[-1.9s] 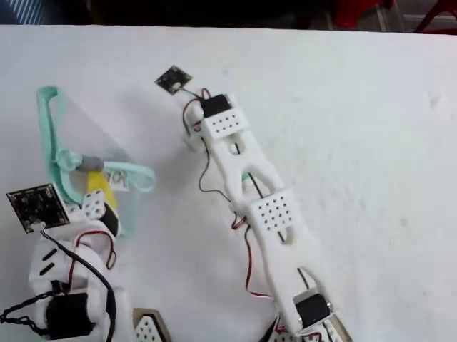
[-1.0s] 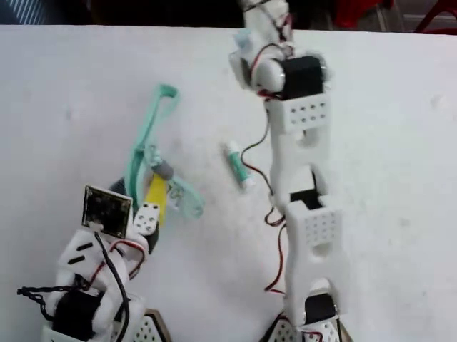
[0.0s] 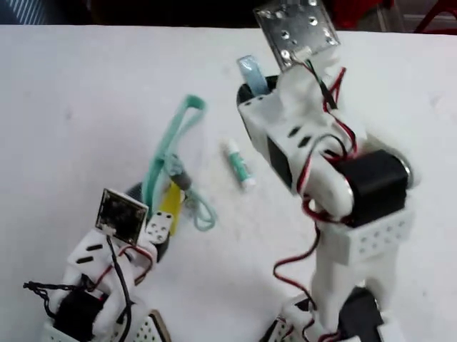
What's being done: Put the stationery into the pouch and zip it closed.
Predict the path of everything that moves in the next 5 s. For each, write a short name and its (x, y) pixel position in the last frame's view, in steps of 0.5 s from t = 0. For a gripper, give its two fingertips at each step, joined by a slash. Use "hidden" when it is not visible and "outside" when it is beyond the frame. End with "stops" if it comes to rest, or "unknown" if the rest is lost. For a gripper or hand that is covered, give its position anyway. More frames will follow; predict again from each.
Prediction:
light blue eraser: (253, 78) (264, 95) (270, 102) hidden hidden (296, 200) (296, 200) (296, 200) (296, 200) (294, 200) (290, 201)
right gripper: (243, 85)/(264, 77) (251, 95)/(273, 88) (247, 104)/(276, 92) (234, 118)/(268, 98) (258, 113)/(265, 111) (305, 127)/(315, 125) (297, 167)/(310, 166) (295, 184)/(314, 183) (295, 193)/(318, 191) (292, 194)/(316, 192) (285, 194)/(311, 192)

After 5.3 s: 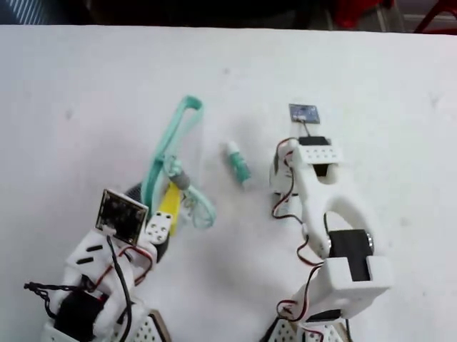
light blue eraser: (287, 201) (285, 201) (283, 201) (282, 201) (282, 201) (282, 201) (282, 201) (284, 201) (286, 200) (286, 191) (285, 160)
right gripper: (281, 194)/(307, 192) (279, 194)/(305, 193) (277, 194)/(303, 193) (276, 194)/(301, 193) (276, 194)/(301, 193) (276, 193)/(301, 192) (276, 196)/(298, 195) (277, 197)/(297, 197) (279, 196)/(298, 196) (279, 184)/(297, 183) (278, 151)/(295, 150)

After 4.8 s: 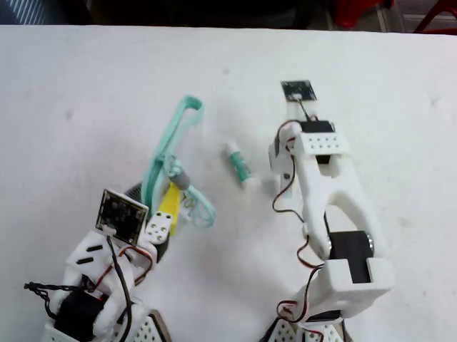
clear pouch with teal zipper: (173, 162) (173, 162) (175, 162) (175, 162) (175, 162) (175, 163) (173, 165) (169, 172) (165, 180) stops
light blue eraser: (286, 181) (285, 130) (216, 74) (214, 106) (203, 91) (191, 83) (199, 102) (186, 108) (173, 115) (164, 115) hidden
left gripper: (156, 180)/(174, 182) (156, 180)/(174, 182) (158, 179)/(176, 181) (158, 179)/(176, 181) (158, 179)/(176, 181) (158, 179)/(176, 181) (155, 179)/(175, 181) (149, 178)/(180, 186) (143, 178)/(184, 191) stops
right gripper: (278, 172)/(296, 172) (276, 120)/(294, 118) (203, 68)/(226, 60) (200, 99)/(222, 88) (190, 84)/(211, 73) (179, 76)/(199, 68) (185, 97)/(207, 89) (173, 105)/(195, 96) (161, 113)/(182, 103) (155, 119)/(175, 107) (154, 114)/(183, 101)

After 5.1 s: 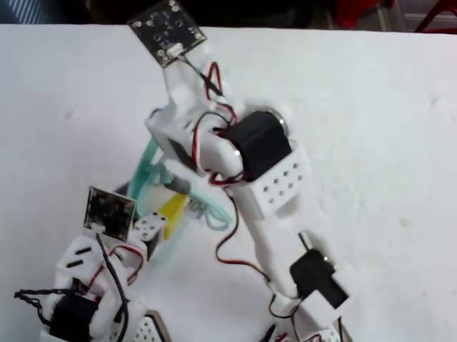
clear pouch with teal zipper: (164, 182) (157, 173) (149, 171) (147, 171) (147, 170) (148, 169) (152, 168) (153, 167) (155, 162) stops
green and white glue stick: hidden (240, 165) (240, 165) (240, 165) (240, 165) (240, 165) (242, 166) (242, 166) (242, 166) (242, 166) (243, 156)
left gripper: (141, 178)/(185, 192) (141, 181)/(163, 184) (136, 180)/(151, 180) (133, 179)/(148, 179) (131, 179)/(146, 178) (132, 179)/(147, 179) (139, 182)/(155, 182) (140, 181)/(155, 181) (141, 177)/(157, 176) stops
right gripper: (154, 113)/(185, 100) (194, 86)/(228, 72) (226, 101)/(255, 93) (231, 124)/(257, 116) (230, 144)/(254, 137) (229, 161)/(253, 154) (232, 161)/(254, 155) (232, 160)/(250, 155) (232, 160)/(248, 155) (232, 160)/(248, 155) (233, 149)/(249, 145)

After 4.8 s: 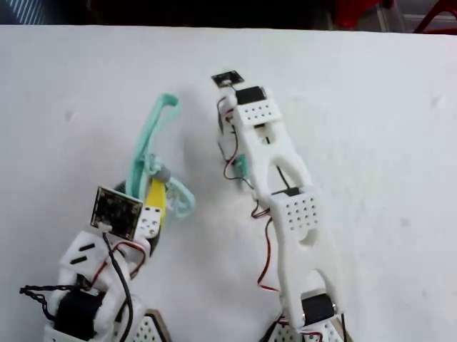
clear pouch with teal zipper: (155, 162) (155, 162) (155, 162) (155, 162) (155, 162) (155, 162) (164, 164) (164, 166) (166, 169) (168, 172) (169, 174)
green and white glue stick: (242, 166) (244, 141) (250, 111) (240, 101) (239, 115) (251, 140) (204, 97) (179, 87) (172, 93) (177, 111) (179, 121)
left gripper: (141, 177)/(157, 176) (141, 177)/(157, 176) (141, 177)/(157, 176) (141, 177)/(157, 176) (141, 177)/(157, 176) (141, 177)/(157, 176) (144, 175)/(172, 184) (144, 175)/(176, 188) (144, 175)/(177, 190) stops
right gripper: (232, 160)/(248, 155) (235, 133)/(251, 129) (237, 104)/(258, 99) (223, 103)/(248, 92) (221, 114)/(247, 98) (232, 133)/(260, 118) (184, 92)/(216, 75) (160, 81)/(187, 67) (154, 88)/(179, 76) (161, 106)/(185, 95) (164, 130)/(188, 116)

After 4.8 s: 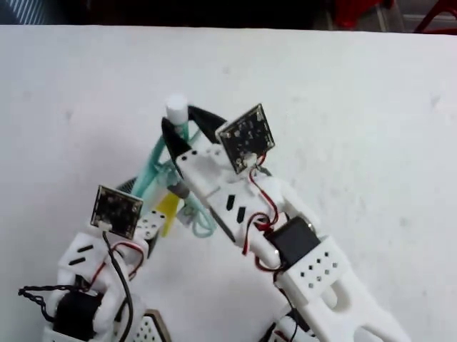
clear pouch with teal zipper: (169, 175) (168, 172) (166, 170) (166, 170) (157, 168) (155, 168) (152, 170) (149, 172) (146, 175) (155, 176) (164, 178)
left gripper: (145, 175)/(178, 191) (145, 175)/(178, 191) (144, 175)/(177, 191) (144, 175)/(177, 191) (141, 176)/(176, 190) (141, 176)/(176, 185) (136, 178)/(163, 183) (130, 179)/(151, 181) (125, 181)/(139, 179) (135, 185)/(149, 186) (145, 188)/(159, 192)
right gripper: (164, 118)/(189, 106) (165, 149)/(186, 131) (165, 181)/(184, 156) (164, 194)/(181, 168) (146, 191)/(162, 164) (146, 183)/(155, 171) (152, 171)/(161, 161) (158, 160)/(167, 151) (164, 148)/(173, 141) (181, 157)/(198, 140) (199, 166)/(223, 139)

